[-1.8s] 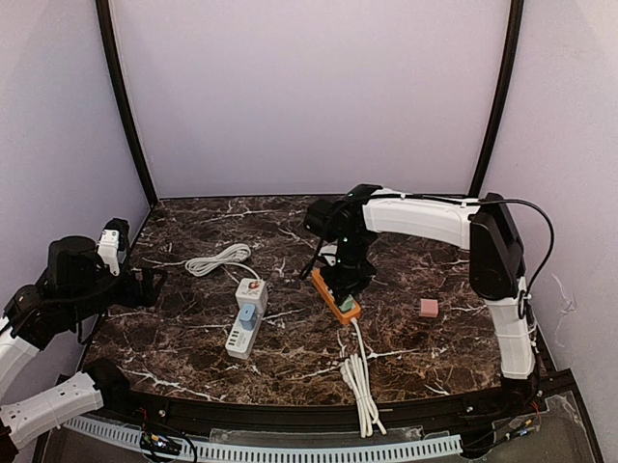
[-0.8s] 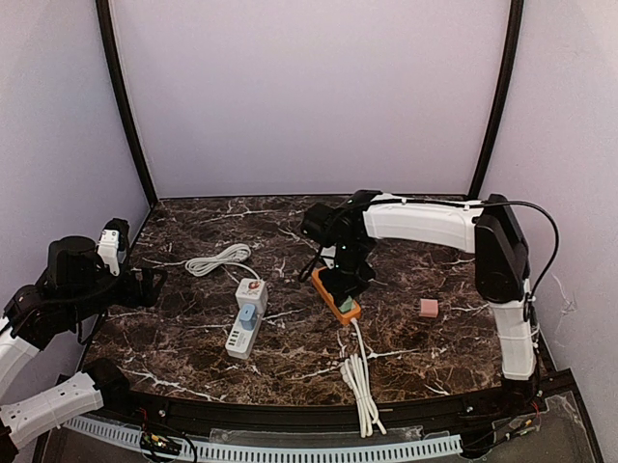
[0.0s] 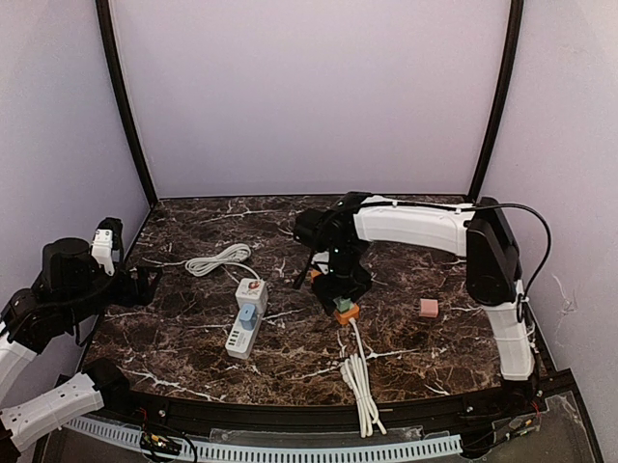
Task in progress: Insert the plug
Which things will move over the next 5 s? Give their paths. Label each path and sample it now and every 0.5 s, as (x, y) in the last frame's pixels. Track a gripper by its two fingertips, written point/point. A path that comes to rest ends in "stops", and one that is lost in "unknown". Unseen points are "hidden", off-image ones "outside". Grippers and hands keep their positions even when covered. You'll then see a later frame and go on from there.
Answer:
pink plug: (429, 308) (429, 308) (429, 308) (429, 308) (429, 308) (429, 305) (429, 296) (410, 260) (381, 234) (358, 235) (351, 240)
robot's left gripper: (126, 266)/(161, 271) (123, 265)/(159, 270) (141, 239)/(173, 248) (191, 241)/(218, 254) (267, 233)/(294, 252) (277, 233)/(301, 255) (290, 233)/(312, 262) (314, 227)/(328, 263) (329, 216)/(336, 260) (335, 208)/(341, 251) (347, 220)/(351, 253)
robot's right gripper: (329, 312)/(353, 300) (345, 281)/(382, 273) (392, 293)/(432, 295) (417, 293)/(453, 298) (416, 297)/(444, 301) (419, 307)/(440, 309) (422, 294)/(438, 296) (403, 257)/(416, 264) (372, 222)/(383, 233) (347, 232)/(359, 244) (343, 234)/(355, 246)

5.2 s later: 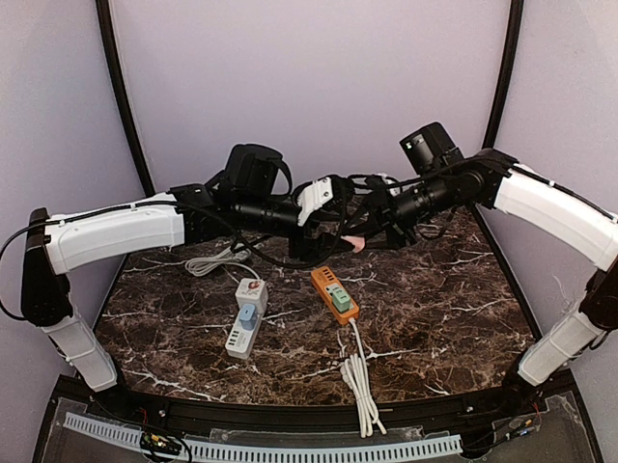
pink plug: (351, 240) (355, 240) (354, 237) (343, 219) (338, 185) (336, 170) (345, 176) (351, 176) (352, 175) (352, 178) (353, 195)
robot's left gripper: (349, 220)/(353, 249) (354, 226)/(356, 245) (354, 226)/(357, 245) (340, 210)/(344, 230) (334, 171)/(340, 191) (332, 158)/(336, 177) (343, 170)/(345, 188) (347, 165)/(350, 183) (348, 162)/(351, 181) (344, 157)/(352, 195) (307, 176)/(322, 218)
robot's right gripper: (343, 233)/(355, 245) (345, 233)/(358, 244) (337, 222)/(367, 247) (357, 199)/(378, 229) (365, 179)/(370, 217) (364, 160)/(359, 194) (354, 157)/(350, 184) (354, 162)/(350, 184) (352, 167)/(350, 182) (352, 171)/(350, 185) (356, 190)/(357, 202)

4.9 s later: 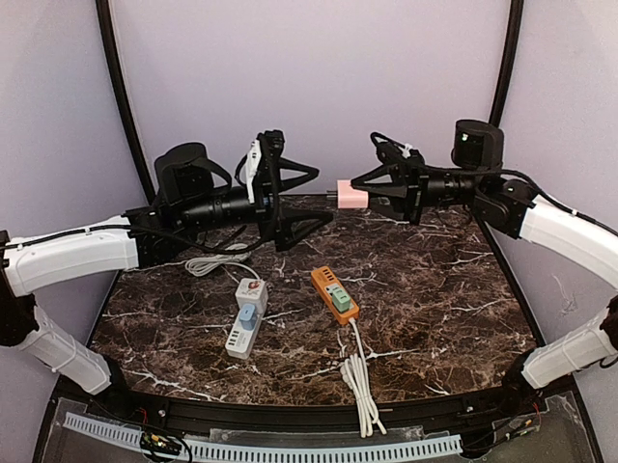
pink plug: (352, 194) (353, 200) (350, 198) (345, 204) (340, 215) (336, 240) (334, 256) (332, 271) (334, 281) stops
robot's left gripper: (317, 174)/(331, 217) (278, 189)/(298, 227) (251, 183)/(284, 208) (225, 213)/(258, 235) (208, 225)/(242, 245) (213, 231)/(245, 253) (211, 234)/(243, 256) stops
robot's right gripper: (354, 186)/(354, 199) (356, 187)/(359, 196) (348, 191)/(355, 198) (346, 195)/(353, 201) (336, 212)/(345, 216) (332, 238)/(342, 240) (324, 261)/(334, 261) (326, 270)/(336, 269) (330, 281)/(339, 279) stops

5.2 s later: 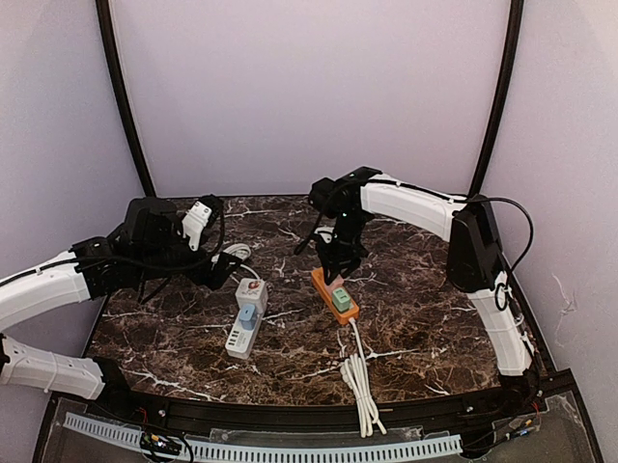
pink plug: (334, 284) (334, 285) (341, 285) (356, 288) (356, 288) (356, 288) (360, 285) (377, 269) (395, 254) (400, 251) (400, 251)
orange power strip: (335, 294) (336, 294) (342, 295) (358, 299) (358, 299) (358, 301) (362, 298) (379, 283) (397, 269) (401, 265) (401, 265)
green plug: (341, 300) (342, 300) (349, 301) (364, 304) (364, 304) (363, 305) (366, 302) (380, 286) (398, 271) (402, 267) (401, 267)
robot's right gripper: (328, 283)/(337, 281) (328, 285)/(337, 282) (337, 287)/(346, 284) (352, 290)/(361, 286) (350, 290)/(360, 287) (348, 292)/(358, 289) (353, 289)/(363, 286) (376, 267)/(385, 267) (395, 254)/(404, 253) stops

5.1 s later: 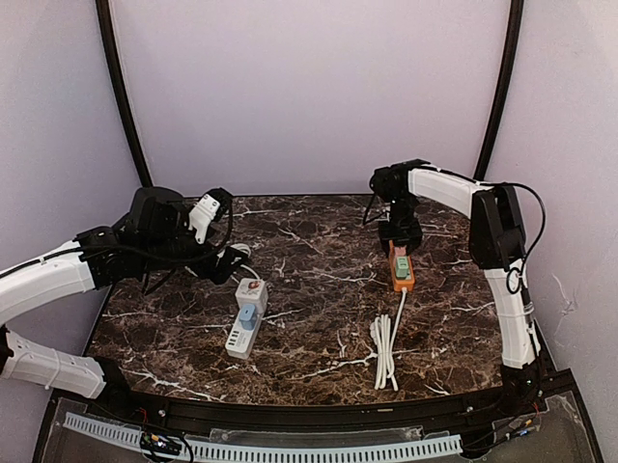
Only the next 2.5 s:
robot's left gripper: (214, 232)/(245, 257) (215, 224)/(246, 249) (202, 197)/(236, 222) (161, 194)/(197, 211) (125, 214)/(161, 220) (127, 217)/(163, 223)
robot's right gripper: (388, 255)/(408, 253) (379, 240)/(414, 238) (383, 176)/(419, 179) (413, 177)/(450, 184) (439, 198)/(475, 210) (440, 198)/(475, 212)

